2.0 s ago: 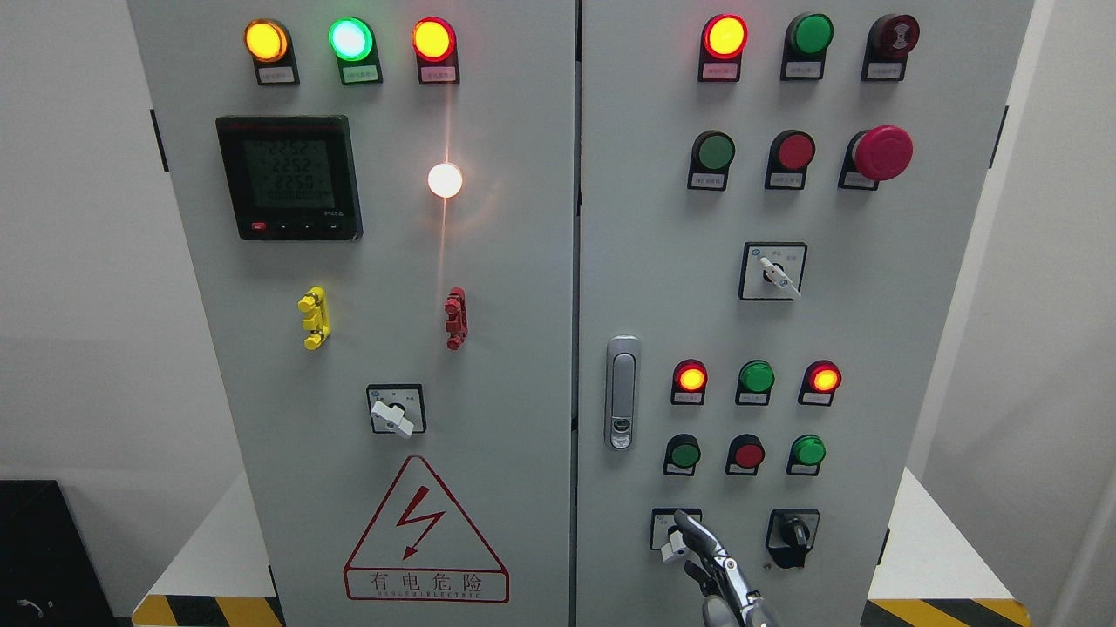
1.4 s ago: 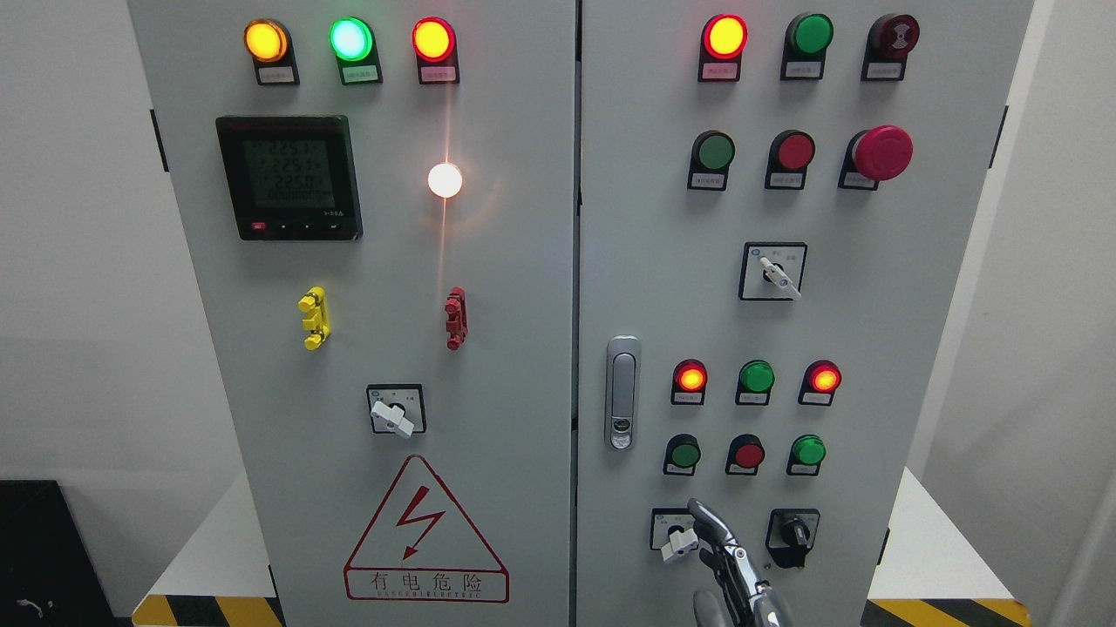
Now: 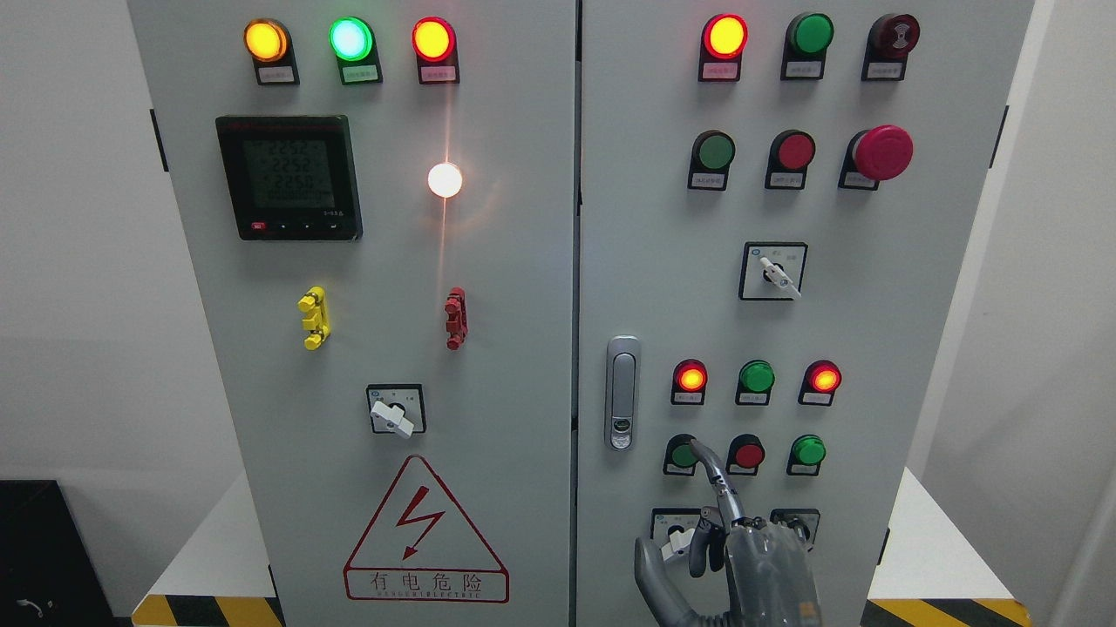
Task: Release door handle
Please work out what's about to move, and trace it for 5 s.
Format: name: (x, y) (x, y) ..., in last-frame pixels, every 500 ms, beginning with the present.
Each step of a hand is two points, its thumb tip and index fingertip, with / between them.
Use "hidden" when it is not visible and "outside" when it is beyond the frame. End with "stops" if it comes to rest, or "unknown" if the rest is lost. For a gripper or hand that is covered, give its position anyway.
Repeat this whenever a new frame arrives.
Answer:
gray five-fingered robot hand: (642, 540)/(691, 441) (626, 531)/(675, 432) (614, 523)/(656, 423) (605, 529)/(640, 430) (603, 531)/(633, 430) (599, 530)/(626, 429) (594, 527)/(621, 428) (590, 525)/(617, 427) stops

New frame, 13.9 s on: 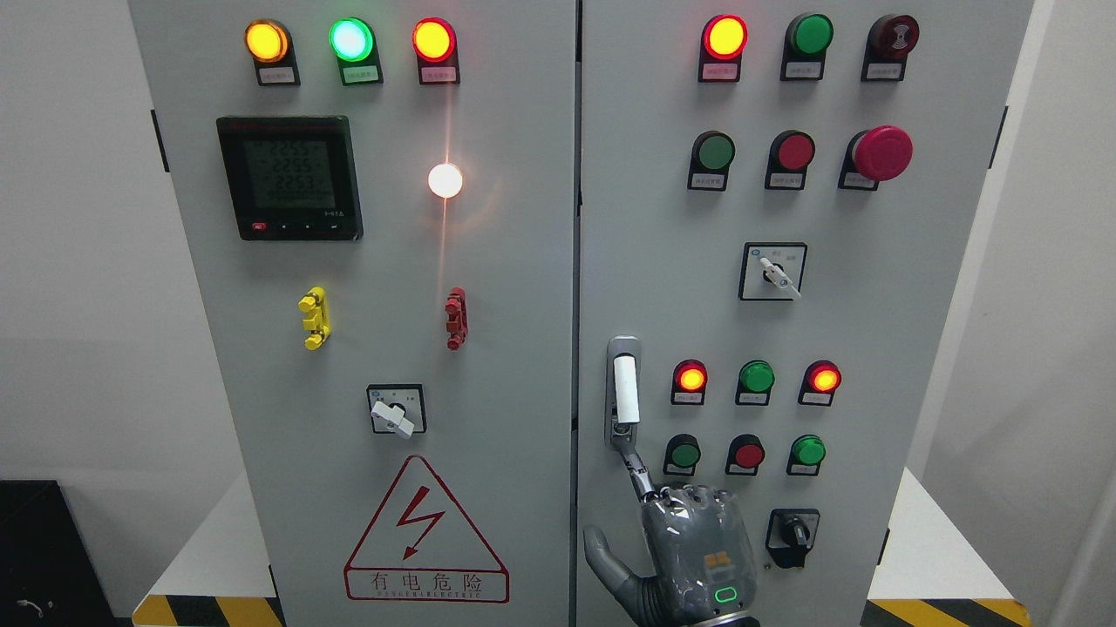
gray five-fingered robot hand: (589, 526)/(617, 439) (591, 525)/(617, 445) (592, 523)/(617, 450) (595, 527)/(623, 474) (598, 535)/(632, 506) (598, 543)/(638, 517) (593, 537)/(649, 537) (599, 510)/(660, 525) (604, 478)/(665, 502) (605, 462)/(666, 489) (604, 451)/(665, 478)

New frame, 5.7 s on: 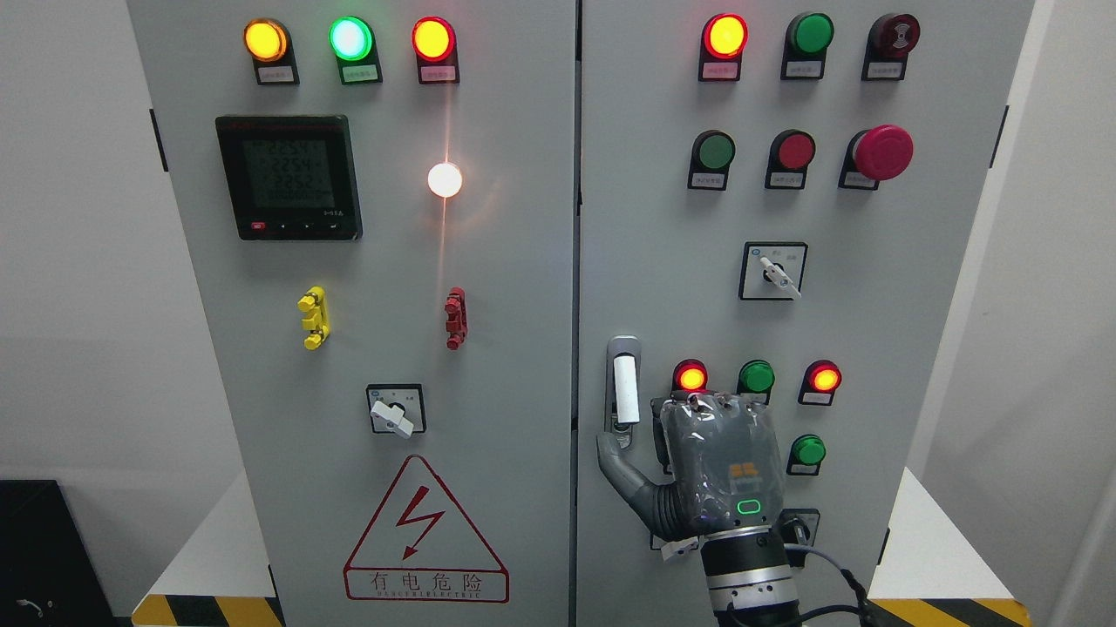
gray five-fingered robot hand: (603, 434)/(664, 465) (603, 425)/(663, 458) (605, 420)/(661, 453) (603, 414)/(659, 448) (604, 413)/(657, 448) (605, 412)/(658, 447) (608, 411)/(661, 447) stops

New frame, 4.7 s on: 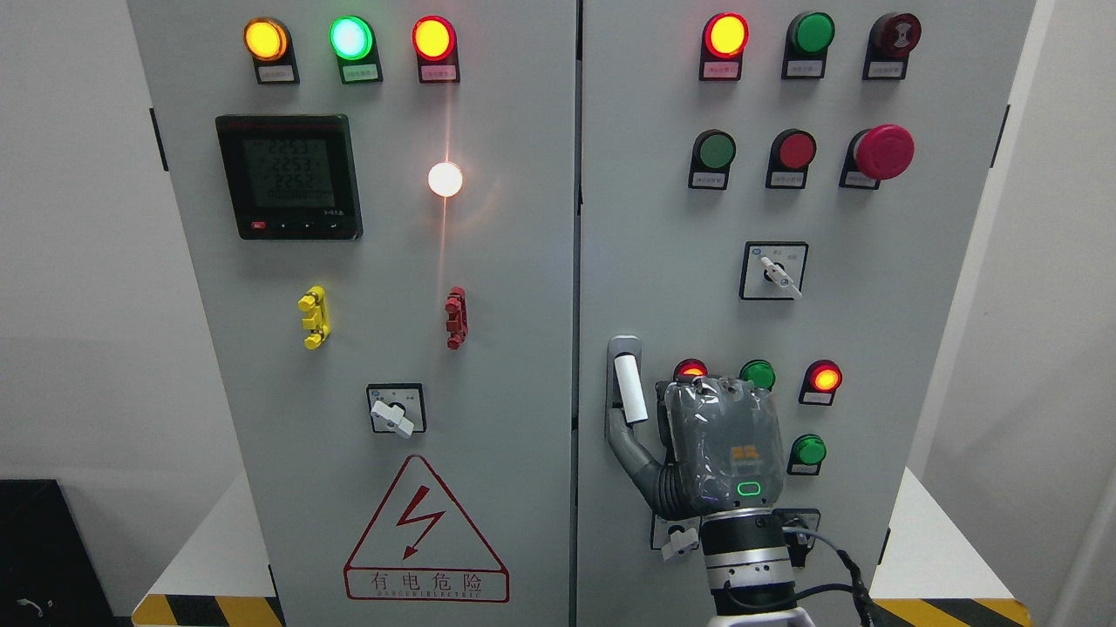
gray five-fingered robot hand: (614, 408)/(668, 446) (616, 408)/(670, 446) (621, 406)/(675, 444) (624, 404)/(678, 442) (632, 403)/(683, 439) (637, 402)/(687, 436) (640, 401)/(690, 434) (641, 399)/(692, 434) stops

